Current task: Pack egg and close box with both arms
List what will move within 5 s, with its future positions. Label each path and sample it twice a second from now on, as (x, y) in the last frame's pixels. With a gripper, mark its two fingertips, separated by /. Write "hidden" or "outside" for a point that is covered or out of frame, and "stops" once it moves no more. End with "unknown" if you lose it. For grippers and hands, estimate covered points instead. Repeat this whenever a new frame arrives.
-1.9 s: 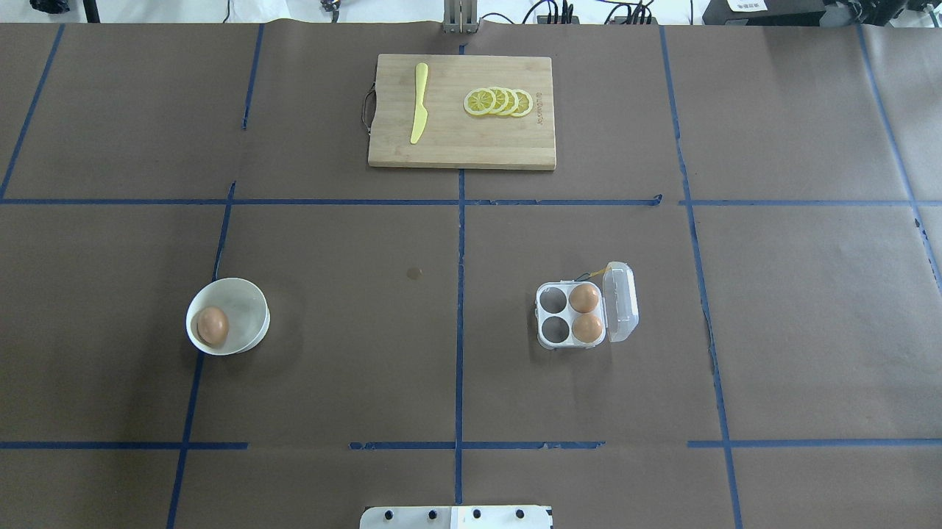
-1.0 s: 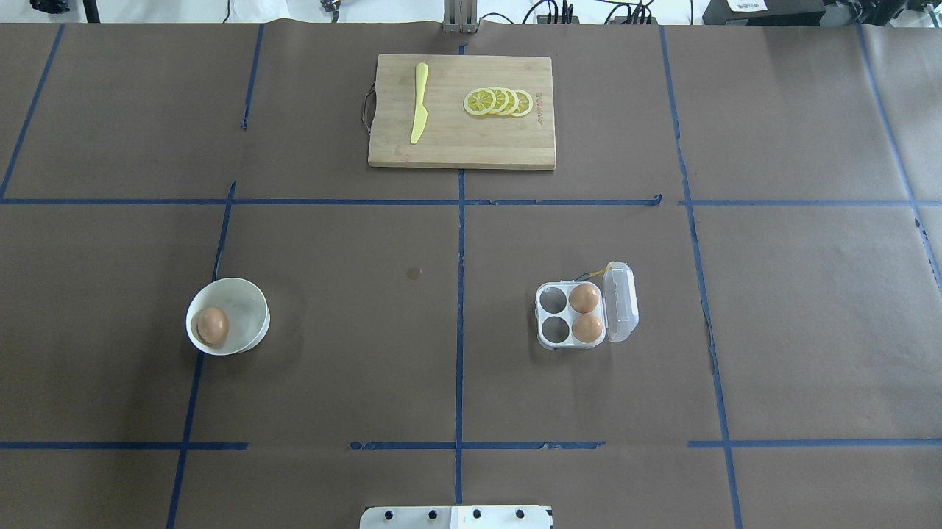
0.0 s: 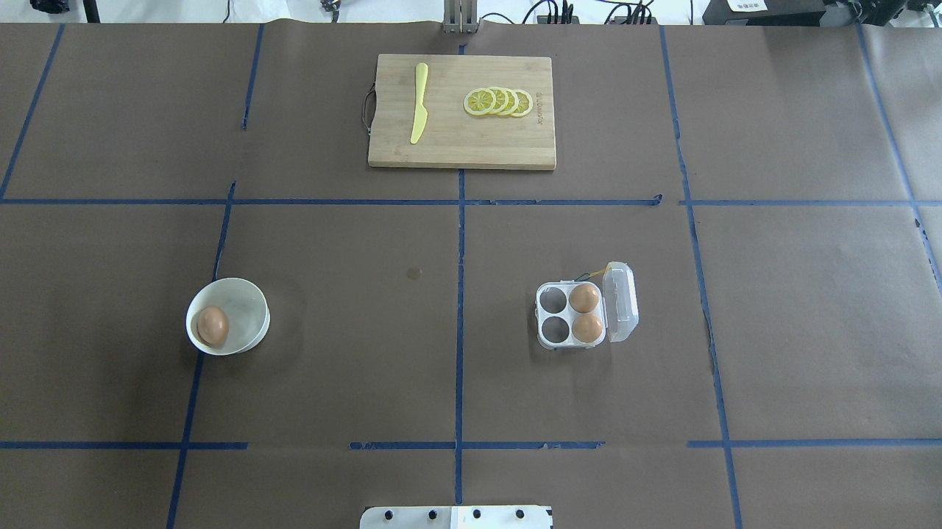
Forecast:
robot's left gripper: outside outside outside (39, 176)/(78, 190) (159, 249)/(195, 249) (204, 283)/(242, 276) (218, 301)/(256, 295) (205, 306)/(243, 303) (196, 310)/(234, 308) (199, 315)/(237, 314) (201, 323)/(240, 322)

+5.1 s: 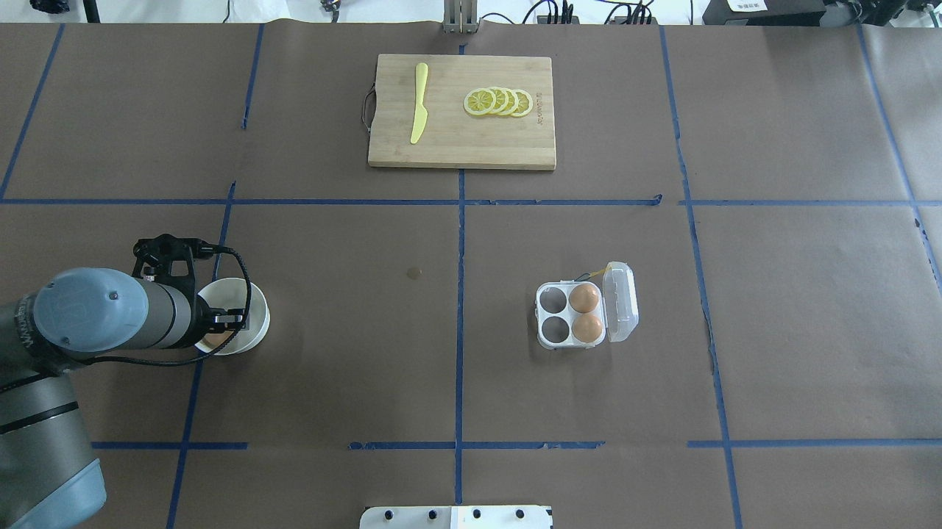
brown egg: (215, 331) (217, 333) (222, 330) (226, 327) (230, 321) (229, 289) (278, 253) (377, 222) (460, 246) (536, 280) (560, 303)
robot's left gripper: (202, 324)/(240, 324) (203, 328)/(241, 327) (209, 330)/(242, 330) (215, 330)/(245, 330) (220, 325)/(249, 326) (216, 288)/(245, 293) (276, 246)/(299, 261) (369, 212)/(387, 236) (460, 235)/(473, 265) (536, 270)/(547, 300) (557, 291)/(568, 320)

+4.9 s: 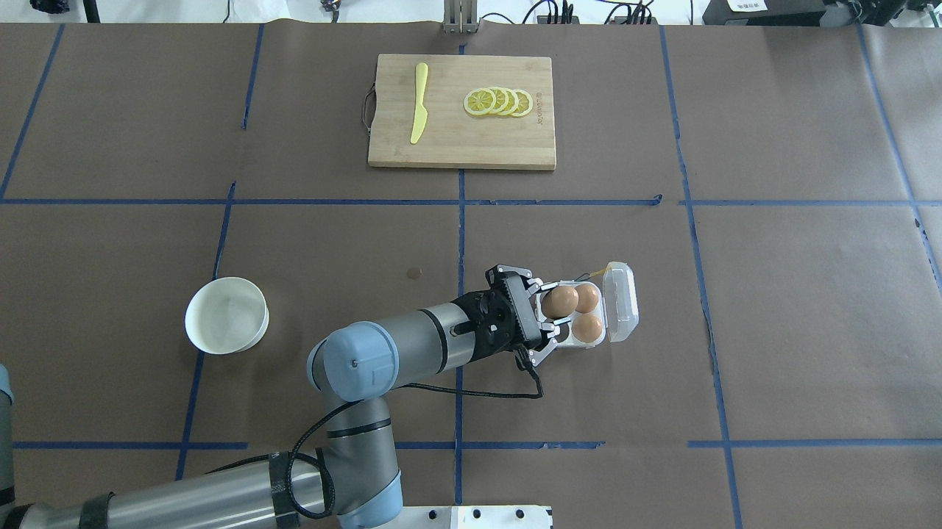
brown egg: (559, 301) (562, 308) (556, 322) stops
robot's left gripper: (555, 288)/(565, 318) (558, 293)/(569, 322) (557, 293)/(570, 330) (552, 286)/(570, 327) (516, 250)/(541, 298) (430, 196)/(460, 242) (249, 96)/(294, 138) (26, 62)/(90, 94) outside outside outside
robot's right gripper: outside outside outside outside outside outside outside outside outside outside (918, 220)/outside

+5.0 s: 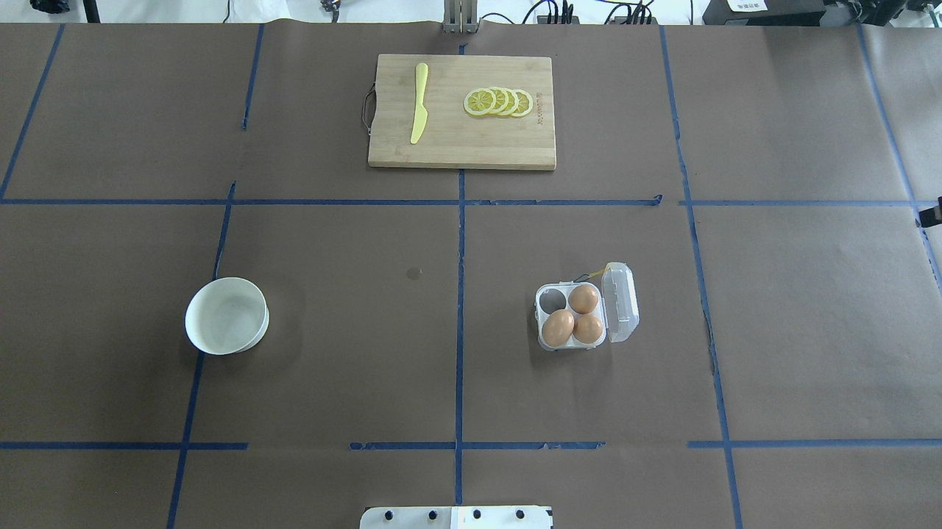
robot's right gripper: (918, 220)/outside (776, 245)/(781, 246) (639, 271)/(642, 272) (595, 285)/(598, 286) (639, 258)/(643, 259) (749, 220)/(759, 220) (927, 220)/outside outside outside stops

